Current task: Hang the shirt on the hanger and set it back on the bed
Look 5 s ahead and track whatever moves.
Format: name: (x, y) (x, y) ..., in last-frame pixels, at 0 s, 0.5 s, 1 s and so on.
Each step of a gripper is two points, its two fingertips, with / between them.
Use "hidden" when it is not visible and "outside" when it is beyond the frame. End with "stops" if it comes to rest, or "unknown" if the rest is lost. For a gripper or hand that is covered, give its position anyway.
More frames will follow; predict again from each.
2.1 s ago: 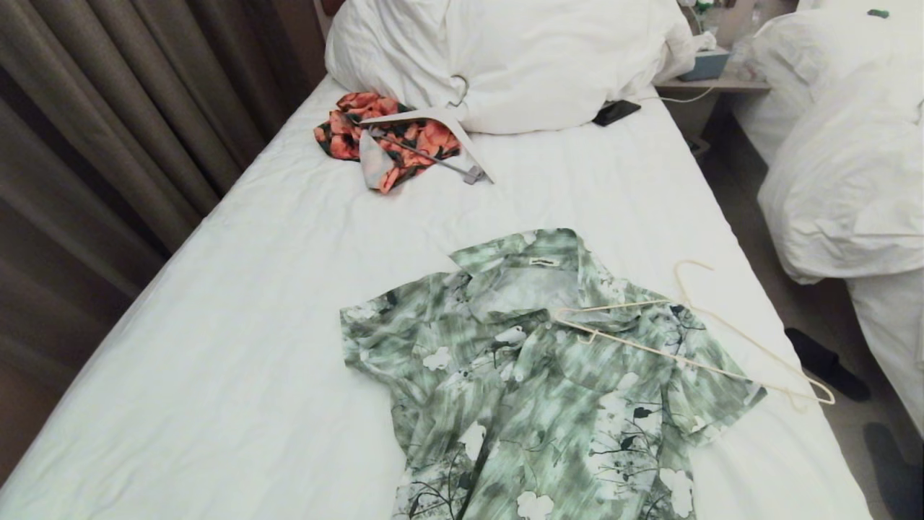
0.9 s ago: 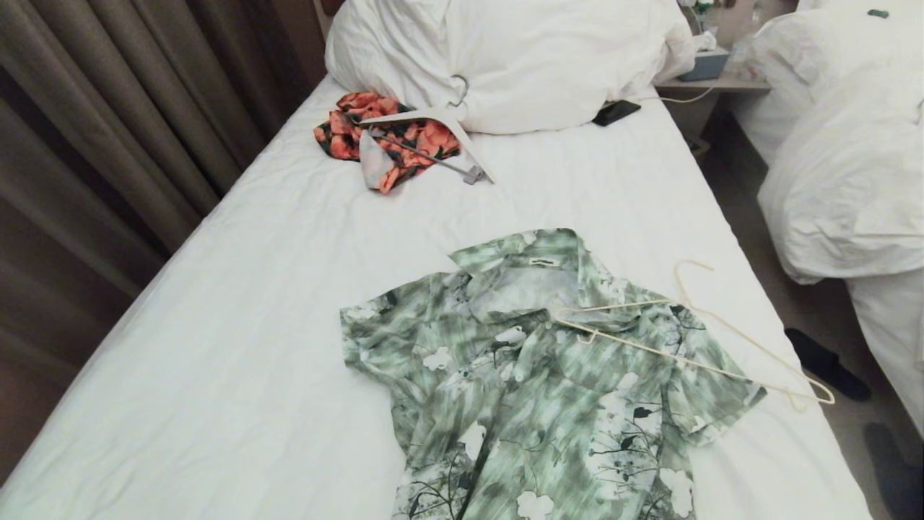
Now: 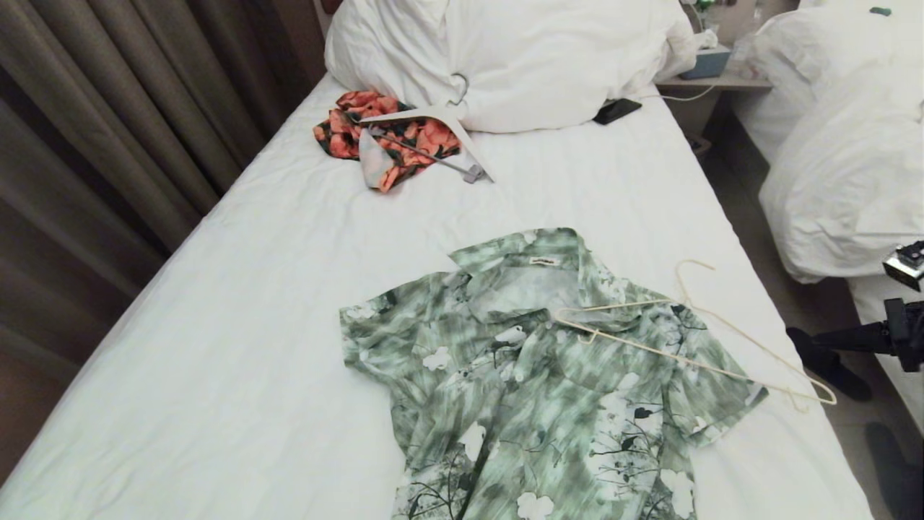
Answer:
thin cream wire hanger: (692, 334) (692, 334) (692, 334) (689, 334) (686, 335) (684, 336) (683, 338) (714, 324) (745, 309) (757, 312) (773, 315)
robot's right gripper: (802, 335)/(802, 336) (778, 329)/(780, 333) (742, 321)/(745, 335) (725, 313)/(727, 334) (706, 313)/(709, 336) (683, 321)/(686, 342) (685, 327)/(687, 337) (711, 318)/(711, 319) (736, 300)/(736, 301) (750, 301)/(750, 301) (788, 323)/(787, 321)

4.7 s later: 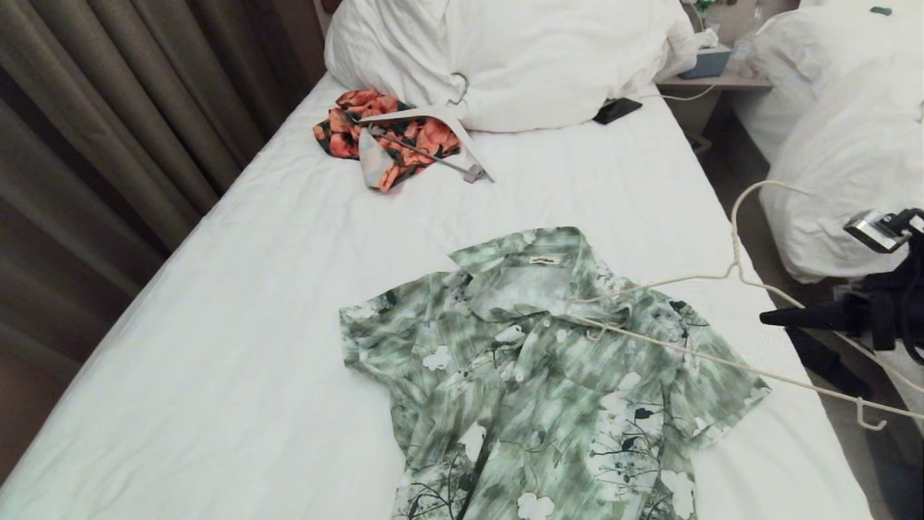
thin cream wire hanger: (761, 313) (779, 316) (797, 318) (773, 299) (790, 282) (804, 274) (801, 273) (796, 275) stops
robot's left gripper: outside outside outside outside outside (107, 512)/(109, 512) (284, 380)/(286, 380) (398, 308)/(413, 309) (435, 306)/(463, 309) (452, 297)/(481, 302) (458, 288)/(486, 294)
robot's right gripper: (754, 314)/(753, 314) (811, 324)/(810, 322) (803, 323)/(802, 321) (764, 313)/(763, 310) (792, 296)/(791, 294) (797, 287)/(796, 284) (796, 286)/(795, 283) (788, 284)/(786, 282) stops

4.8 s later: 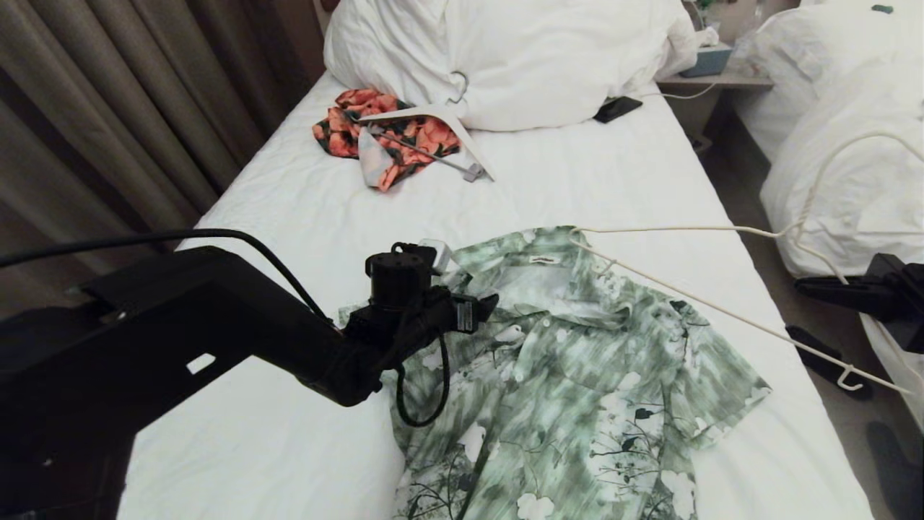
thin cream wire hanger: (794, 276) (794, 276) (794, 276) (794, 276) (795, 276) (795, 276) (795, 275) (794, 274) (788, 272) (777, 277) (752, 285)
robot's left gripper: (456, 291)/(484, 296) (460, 289)/(487, 297) (459, 282)/(486, 291) (460, 285)/(487, 293) (460, 286)/(487, 294) (461, 287)/(488, 295) (462, 285)/(489, 293) (462, 287)/(489, 290) (480, 288)/(481, 288) (481, 282)/(482, 282) (491, 259)/(492, 259)
robot's right gripper: (787, 283)/(785, 281) (786, 283)/(785, 281) (787, 282)/(786, 280) (787, 282)/(785, 280) (789, 282)/(787, 280) (789, 282)/(788, 280) (789, 283)/(787, 280) (784, 281)/(783, 279) (780, 279)/(779, 277) (776, 283)/(774, 281) (760, 291)/(758, 289)

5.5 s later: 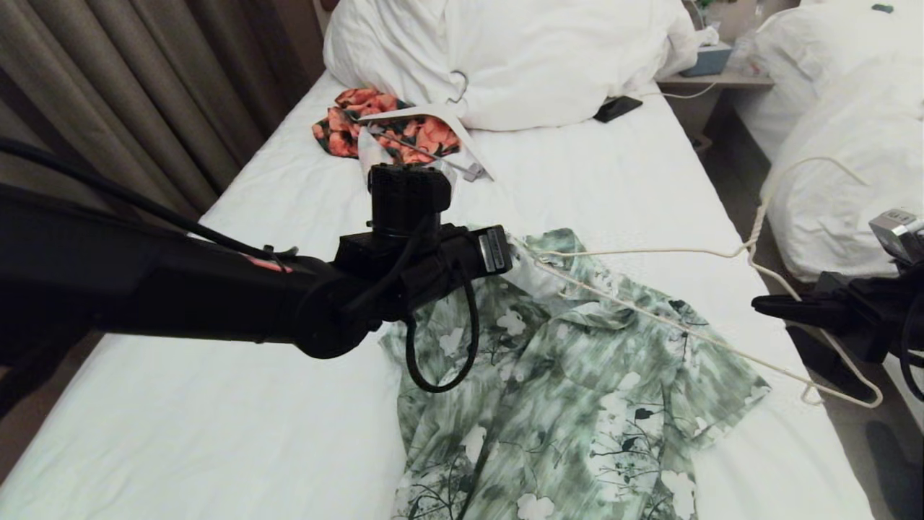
green patterned shirt: (553, 371) (558, 373) (561, 374) (565, 376) (571, 379) (575, 380) (579, 381) (585, 382) (587, 383) (584, 381) (581, 378)
thin cream wire hanger: (733, 293) (721, 289) (722, 291) (717, 291) (702, 286) (692, 282) (683, 279) (682, 286) stops
robot's left gripper: (496, 242)/(497, 241) (508, 240)/(509, 240) (518, 248)/(520, 248) (522, 236)/(524, 236) (578, 233)/(580, 233) (640, 250)/(642, 250) (679, 248)/(682, 248) (723, 285)/(726, 286) (730, 299)/(732, 300) (699, 349)/(702, 351) (647, 385)/(649, 386)
robot's right gripper: (746, 302)/(745, 300) (733, 299)/(731, 297) (731, 298)/(730, 296) (730, 300)/(729, 298) (706, 295)/(704, 293) (694, 296)/(692, 293) (682, 301)/(680, 299) (679, 302)/(677, 300) (679, 307)/(677, 304) (683, 303)/(681, 301) (689, 298)/(687, 295)

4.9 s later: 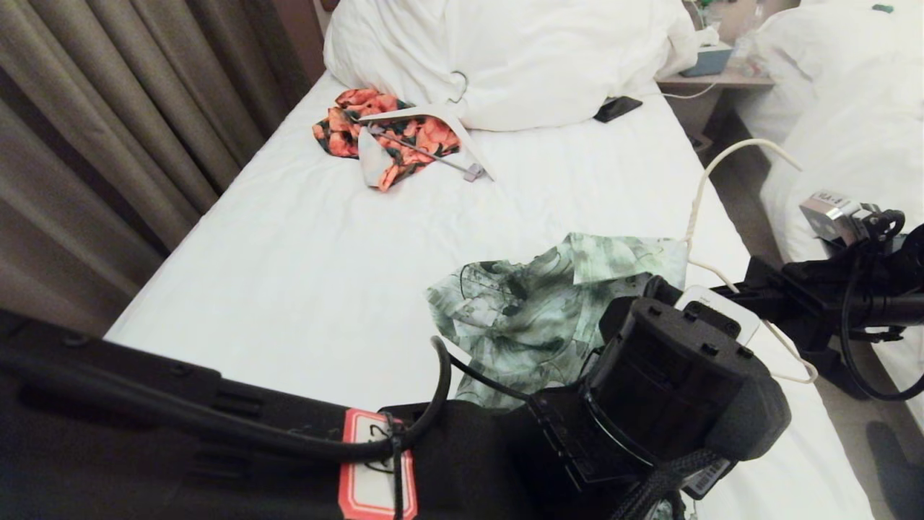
robot's left gripper: (667, 378)/(669, 380) (597, 374)/(599, 375) (536, 318)/(538, 319) (541, 268)/(546, 270) (608, 260)/(613, 262) (627, 269)/(633, 271) (684, 260)/(690, 262) (748, 261)/(755, 264) (782, 344)/(789, 347) (695, 354)/(698, 355) (619, 321)/(620, 322)

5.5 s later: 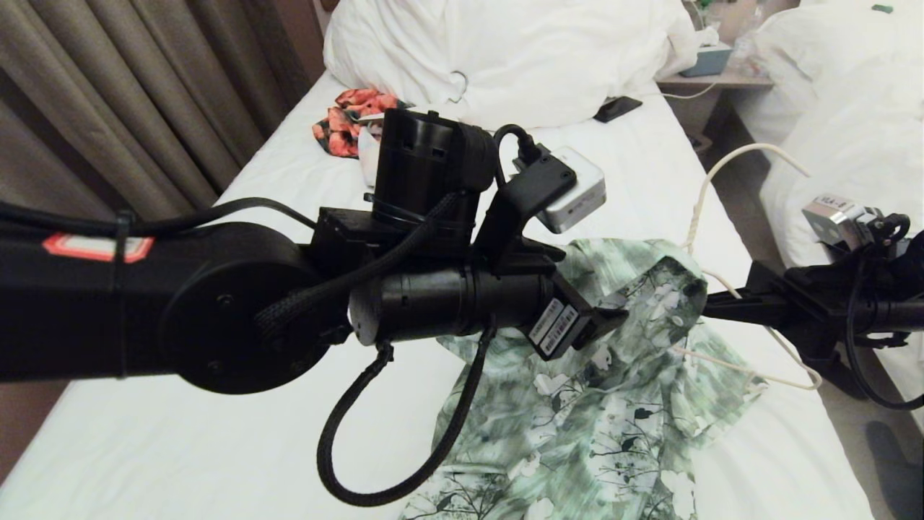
green patterned shirt: (580, 378) (578, 378) (575, 377) (572, 384) (569, 392) (566, 400) (566, 401) (567, 402) (567, 403) (560, 400) (556, 397)
thin cream wire hanger: (681, 292) (677, 292) (673, 293) (667, 302) (659, 312) (653, 321) (652, 319) (651, 317) (644, 313) (604, 303) (575, 295)
robot's left gripper: (589, 282)/(590, 283) (584, 245)/(584, 246) (599, 269)/(600, 270) (611, 285)/(612, 286) (615, 288)/(616, 289) (618, 295)/(619, 296) (617, 308)/(618, 309) (618, 301)/(619, 302) (616, 297)/(617, 299) (588, 295)/(589, 296) (542, 252)/(543, 252)
robot's right gripper: (689, 306)/(686, 303) (684, 308)/(682, 306) (682, 309)/(679, 307) (675, 313)/(672, 311) (670, 316)/(668, 313) (670, 316)/(667, 313) (670, 316)/(667, 313) (695, 316)/(692, 313) (716, 316)/(688, 297) (765, 320)/(722, 293) (775, 338)/(774, 338)

